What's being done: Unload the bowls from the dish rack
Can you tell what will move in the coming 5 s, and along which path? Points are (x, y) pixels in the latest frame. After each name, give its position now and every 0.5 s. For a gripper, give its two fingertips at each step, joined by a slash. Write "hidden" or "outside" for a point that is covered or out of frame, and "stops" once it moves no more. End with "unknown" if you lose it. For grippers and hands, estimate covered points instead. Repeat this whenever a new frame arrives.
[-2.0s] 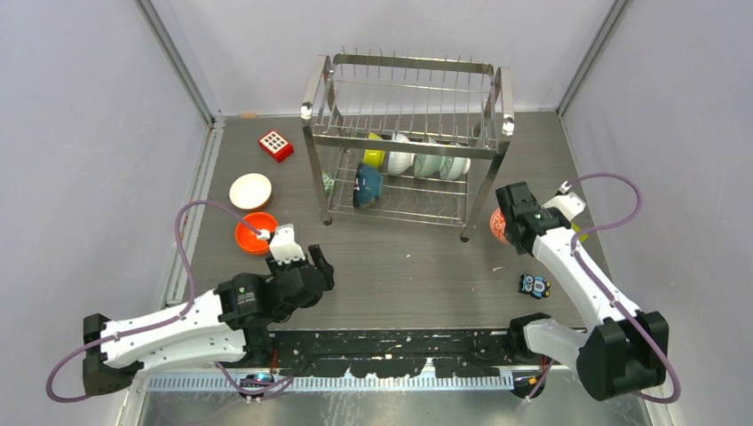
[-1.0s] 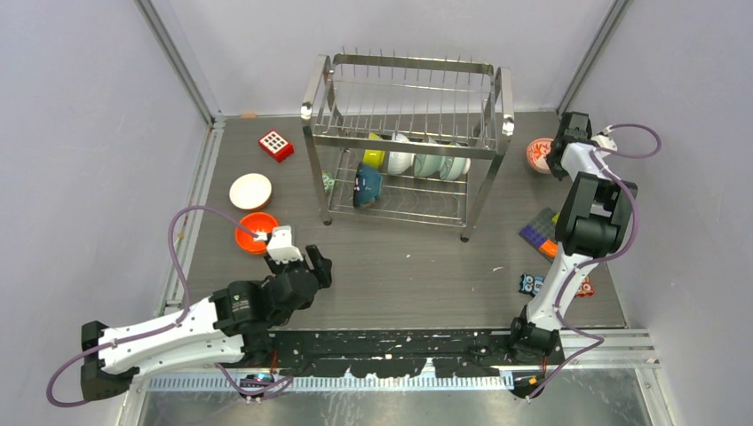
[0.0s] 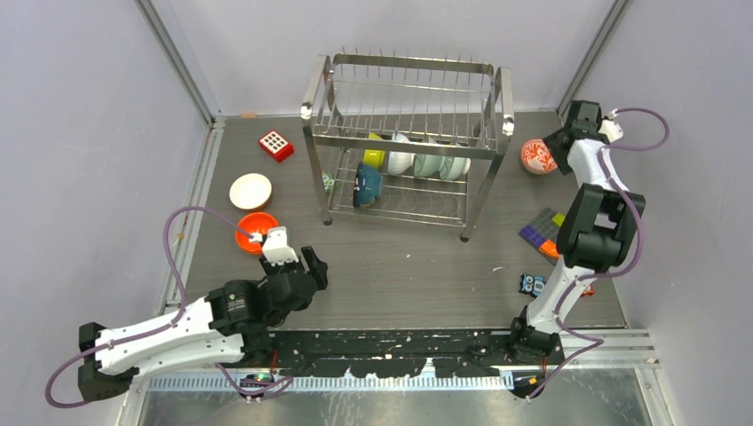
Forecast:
robot's left gripper: (299, 267)/(325, 263) (291, 260)/(316, 257) (295, 251)/(324, 254) (314, 249)/(344, 255) (307, 251)/(336, 254) (310, 240)/(343, 244) (336, 226)/(363, 227) (345, 202)/(366, 200) (351, 193)/(366, 193) (351, 189)/(367, 190) (356, 189)/(367, 190)
robot's right gripper: (552, 148)/(563, 167) (550, 152)/(562, 174) (473, 234)/(486, 240) (453, 253)/(466, 256) (427, 258)/(445, 254) (426, 253)/(457, 253) (419, 257)/(446, 257) (421, 262)/(444, 260) (426, 265)/(448, 261) stops

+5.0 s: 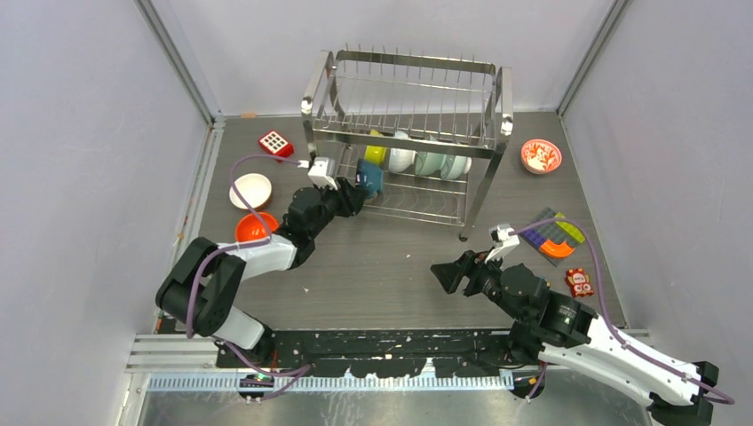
blue bowl with tan interior: (369, 180) (371, 179) (374, 179) (376, 182) (376, 187) (381, 188) stops
robot's left gripper: (357, 189)/(367, 190) (362, 188)/(368, 188) (366, 186)/(368, 187) (371, 186)/(372, 187) (371, 180)/(371, 181) (366, 183)/(370, 184) (366, 201)/(377, 201) (354, 206)/(368, 198) (353, 215)/(368, 203) (356, 212)/(368, 200) (362, 207)/(370, 200)

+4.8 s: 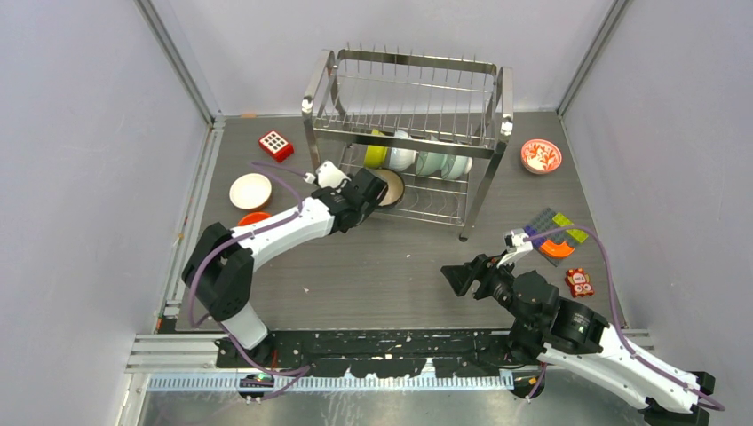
blue bowl with tan interior: (384, 188) (387, 189) (389, 191) (391, 194) (374, 216) (350, 245) (338, 264) (337, 270) stops
robot's left gripper: (360, 209)/(369, 200) (366, 202)/(368, 200) (367, 202)/(367, 202) (368, 204)/(369, 203) (352, 219)/(353, 219) (315, 247)/(316, 247) (312, 260)/(313, 260) (313, 264)/(314, 264) stops
robot's right gripper: (442, 268)/(463, 264) (442, 268)/(463, 264) (442, 268)/(463, 264) (440, 269)/(462, 265) (430, 260)/(454, 256) (424, 255)/(448, 250) (385, 263)/(412, 256) (356, 259)/(383, 253) (352, 263)/(375, 257) (357, 267)/(373, 263) (358, 268)/(364, 266)

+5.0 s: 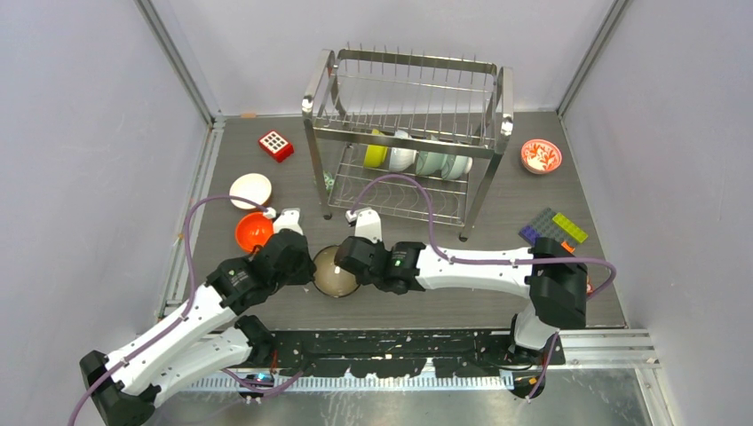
blue bowl with tan interior: (337, 272) (343, 280) (382, 286) (438, 276) (476, 255) (508, 236) (516, 213) (520, 198) (528, 198) stops
robot's left gripper: (312, 266)/(313, 266) (304, 261)/(324, 260) (294, 252)/(322, 251) (293, 250)/(321, 250) (287, 246)/(313, 246) stops
robot's right gripper: (359, 267)/(364, 266) (365, 270)/(369, 269) (405, 274)/(408, 272) (468, 271)/(472, 270) (505, 262)/(509, 263) (536, 250)/(539, 253) (536, 228)/(538, 231) (536, 214)/(538, 217) (543, 216)/(546, 219) (545, 217)/(548, 221) (539, 201)/(550, 219)

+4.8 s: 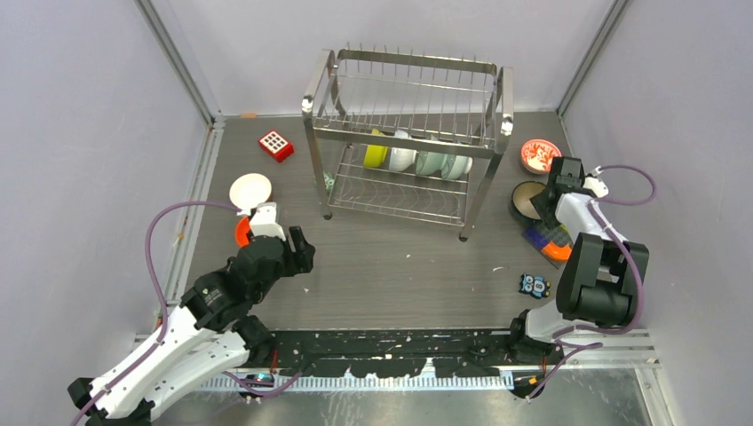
robot's left gripper: (288, 248)/(313, 247) (288, 248)/(313, 247) (284, 248)/(309, 246) (279, 250)/(304, 247) (289, 241)/(313, 239) (340, 208)/(360, 212) (358, 202)/(378, 206) (304, 229)/(325, 227) (296, 234)/(319, 233) (311, 230)/(335, 229) (299, 227)/(323, 224)
robot's right gripper: (540, 208)/(548, 222) (528, 178)/(541, 199) (502, 187)/(516, 205) (480, 189)/(493, 205) (470, 200)/(483, 216) (474, 216)/(487, 231) (472, 221)/(485, 236) (485, 177)/(500, 193) (497, 134)/(512, 148) (497, 133)/(507, 150) (492, 98)/(498, 114)

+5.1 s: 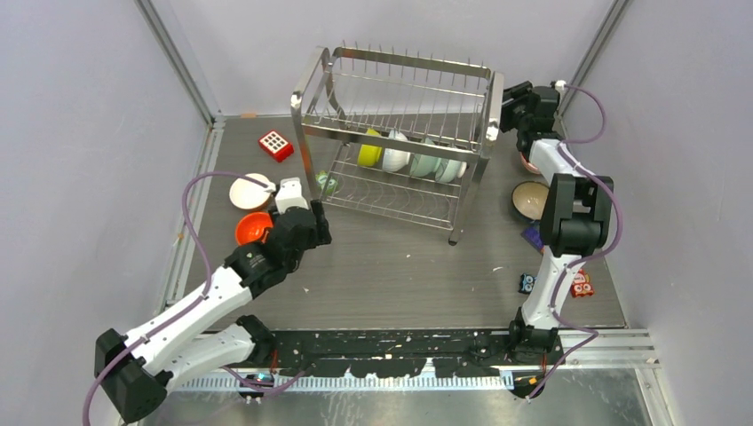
metal dish rack: (398, 142) (398, 142) (393, 143) (389, 144) (390, 146) (392, 146) (391, 147) (387, 149) (376, 150) (364, 147) (361, 147)
white bowl: (395, 152) (395, 152) (393, 152) (392, 154) (393, 157) (395, 158) (395, 160) (393, 162) (387, 162) (379, 159) (378, 159)
pale green bowl: (424, 158) (424, 158) (422, 160) (420, 163) (422, 166) (424, 168) (424, 171) (421, 174) (413, 176) (404, 174) (401, 175)
pale green bowl: (449, 165) (449, 165) (447, 168) (445, 172) (445, 177) (447, 179) (446, 182) (443, 187) (435, 191) (426, 191) (423, 192)
robot's left gripper: (301, 224)/(325, 221) (310, 213)/(330, 208) (314, 200)/(333, 195) (346, 209)/(366, 211) (414, 218)/(436, 248) (453, 205)/(474, 233) (456, 196)/(471, 211) (454, 204)/(461, 210) (426, 209)/(433, 216) (409, 208)/(415, 214) (404, 210)/(410, 216)
robot's right gripper: (485, 95)/(490, 111) (460, 104)/(466, 117) (468, 117)/(474, 131) (470, 117)/(477, 130) (471, 123)/(478, 137) (474, 123)/(481, 138) (475, 126)/(482, 141) (483, 134)/(491, 148) (479, 170)/(493, 178) (447, 180)/(468, 177) (442, 172)/(461, 165)

